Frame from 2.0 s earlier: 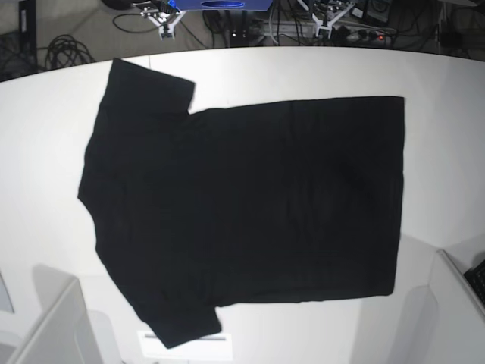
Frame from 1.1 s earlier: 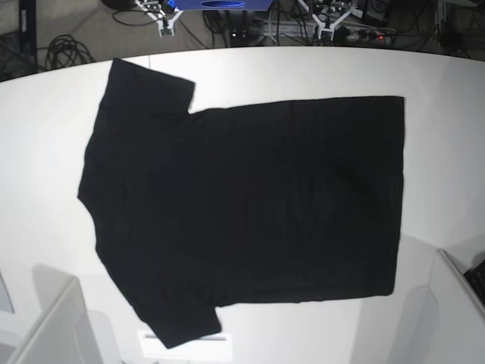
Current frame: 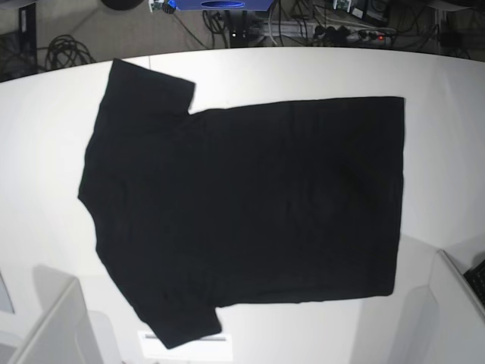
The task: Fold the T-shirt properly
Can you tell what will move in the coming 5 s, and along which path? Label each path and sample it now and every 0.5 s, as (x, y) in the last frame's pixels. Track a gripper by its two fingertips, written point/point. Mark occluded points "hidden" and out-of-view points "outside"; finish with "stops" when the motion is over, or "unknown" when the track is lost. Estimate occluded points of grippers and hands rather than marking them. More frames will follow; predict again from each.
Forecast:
black T-shirt: (236, 202) (236, 202) (236, 202) (236, 202) (236, 202) (236, 202) (236, 202) (236, 202) (237, 187) (241, 180) (244, 184)
robot's left gripper: outside (359, 13)/(359, 13) (366, 48)/(366, 48) (418, 86)/(399, 89) (446, 102)/(425, 106) (432, 96)/(414, 102) (414, 102)/(393, 113) (387, 113)/(386, 114) (390, 95)/(389, 96) (393, 95)/(392, 95) (389, 104)/(388, 104)
robot's right gripper: outside outside (79, 61)/(78, 61) (107, 124)/(86, 116) (101, 108)/(86, 96) (119, 109)/(105, 99) (115, 100)/(114, 100) (114, 100)/(113, 100) (109, 85)/(108, 84) (112, 91)/(111, 91) (105, 121)/(105, 121)

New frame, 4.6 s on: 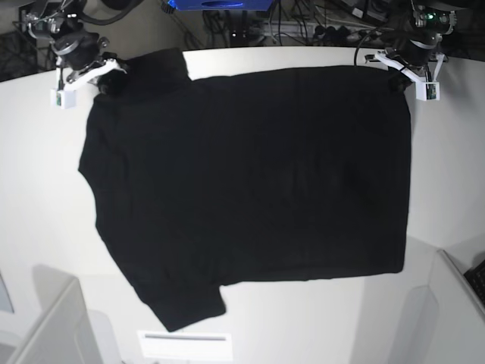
black T-shirt: (242, 179) (245, 185) (248, 192) (249, 202) (250, 211) (249, 212) (249, 215) stops
robot's left gripper: (391, 92)/(390, 92) (387, 106)/(386, 106) (403, 117)/(402, 118) (410, 123)/(409, 123) (412, 137)/(411, 137) (407, 148)/(407, 149) (407, 158)/(406, 159) (409, 167)/(408, 168) (433, 172)/(410, 187) (424, 122)/(404, 138) (420, 143)/(402, 160)
robot's right gripper: (111, 98)/(111, 97) (108, 126)/(108, 125) (108, 162)/(107, 162) (113, 181)/(113, 181) (122, 198)/(121, 198) (122, 211)/(121, 210) (120, 218)/(120, 218) (122, 220)/(115, 215) (92, 197)/(83, 187) (99, 157)/(90, 141) (96, 173)/(89, 156)

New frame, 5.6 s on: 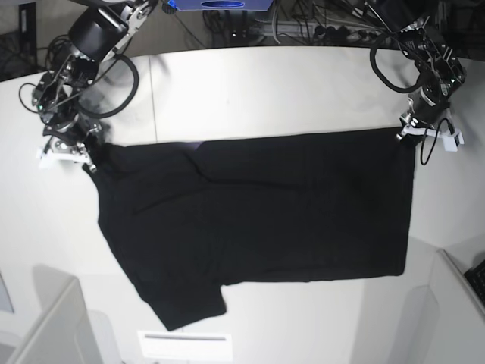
black T-shirt: (249, 215) (249, 190) (249, 165) (251, 149) (256, 146) (260, 142) stops
robot's left gripper: (407, 145)/(406, 146) (412, 125)/(410, 125) (414, 90)/(412, 90) (414, 84)/(412, 84) (466, 77)/(442, 93) (480, 117)/(454, 133) (469, 122)/(468, 122) (468, 121)/(468, 121) (467, 119)/(467, 119) outside/(461, 156) (453, 190)/(429, 204)
robot's right gripper: (93, 163)/(92, 162) (83, 138)/(82, 136) (82, 103)/(81, 102) (83, 95)/(83, 94) (58, 104)/(50, 91) (89, 199)/(79, 187) (126, 250)/(107, 237) (155, 261)/(133, 253) (170, 257)/(149, 252) (160, 252)/(159, 252) (161, 252)/(161, 252)

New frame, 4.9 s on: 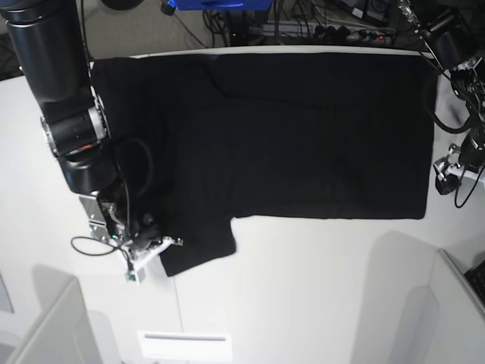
black T-shirt: (262, 141) (262, 141) (262, 141) (262, 141) (263, 139) (265, 134) (263, 119) (264, 108) (263, 104) stops
robot's left gripper: (463, 179)/(438, 195) (436, 209)/(410, 222) (424, 216)/(417, 219) (419, 217)/(419, 217) (430, 220)/(429, 220) (451, 202)/(450, 203) (452, 160)/(451, 160) (450, 150)/(449, 150) (446, 131)/(445, 130) (450, 127)/(446, 127) (454, 111)/(454, 111)
robot's right gripper: (161, 252)/(161, 252) (161, 252)/(161, 252) (161, 252)/(160, 252) (160, 251)/(160, 251) (156, 254)/(156, 253) (140, 235)/(140, 235) (119, 205)/(119, 205) (110, 172)/(109, 172) (107, 134)/(106, 134) (115, 116)/(106, 114) (141, 124)/(140, 124)

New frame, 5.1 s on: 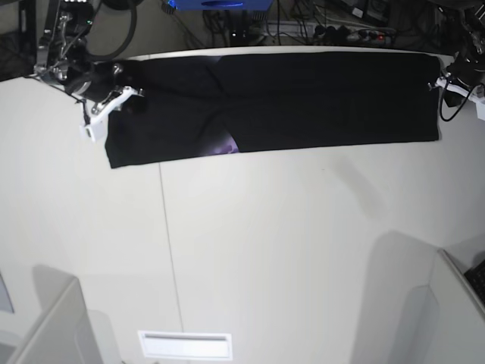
black T-shirt: (263, 103) (264, 120) (262, 145) (261, 165) (261, 165) (265, 165) (283, 161) (290, 160) (271, 162) (262, 163) (259, 163)
robot's left gripper: (446, 106)/(446, 106) (422, 131)/(422, 131) (423, 158)/(423, 158) (458, 155)/(446, 160) (445, 148)/(417, 162) (422, 158)/(410, 162) (446, 157)/(444, 158) (426, 157)/(423, 157) (355, 164)/(352, 164) (304, 170)/(301, 170) (299, 167)/(296, 166)
robot's right gripper: (141, 116)/(141, 115) (143, 149)/(143, 149) (134, 179)/(134, 179) (143, 189)/(142, 189) (143, 185)/(143, 185) (145, 177)/(145, 177) (146, 165)/(145, 165) (146, 160)/(146, 160) stops

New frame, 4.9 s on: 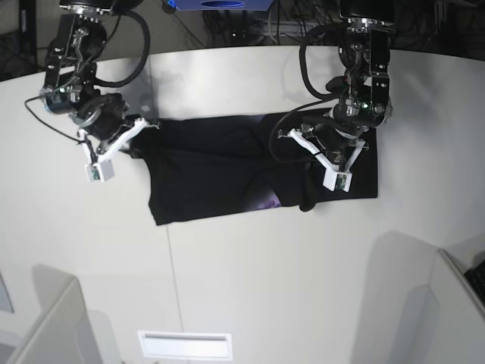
black T-shirt: (259, 163) (259, 163) (259, 163) (259, 163) (259, 163) (259, 163) (256, 164) (267, 164) (294, 162) (308, 162) (311, 162)
robot's left gripper: (299, 167)/(296, 166) (303, 168)/(292, 167) (259, 175)/(220, 162) (421, 152)/(421, 152) (452, 114)/(452, 114) (413, 140)/(413, 140) (386, 158)/(386, 158) (371, 163)/(371, 163) (387, 148)/(387, 148) (420, 114)/(420, 114) (436, 104)/(436, 104)
robot's right gripper: (145, 162)/(144, 162) (145, 162)/(144, 162) (143, 170)/(143, 170) (138, 195)/(111, 185) (162, 186)/(138, 177) (187, 182)/(164, 175) (170, 179)/(168, 178) (194, 193)/(191, 193) (280, 183)/(277, 183) (318, 178)/(315, 179) (326, 170)/(323, 171)

